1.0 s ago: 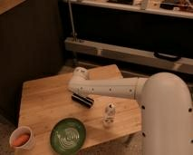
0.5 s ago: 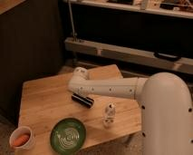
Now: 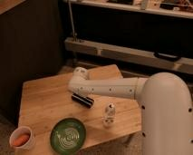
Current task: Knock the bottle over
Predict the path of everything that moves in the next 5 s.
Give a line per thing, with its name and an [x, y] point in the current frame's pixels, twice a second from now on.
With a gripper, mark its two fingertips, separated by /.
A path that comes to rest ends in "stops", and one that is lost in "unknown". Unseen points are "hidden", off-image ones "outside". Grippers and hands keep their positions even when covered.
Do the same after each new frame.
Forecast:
robot's right gripper: [84, 95]/[88, 90] [84, 95]/[88, 90] [84, 95]/[88, 90] [90, 89]/[93, 85] [108, 79]/[112, 76] [121, 84]/[126, 82] [126, 103]/[131, 100] [130, 116]/[136, 112] [118, 106]/[123, 103] [108, 103]/[112, 99] [111, 101]/[116, 97]

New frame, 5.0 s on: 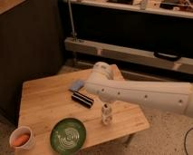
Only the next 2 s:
small white bottle: [107, 114] [108, 114] [108, 114] [104, 116] [109, 127]
robot's right gripper: [111, 101]/[116, 97] [126, 104]/[132, 101] [121, 107]/[127, 104] [107, 108]/[112, 104] [100, 100]/[104, 95]

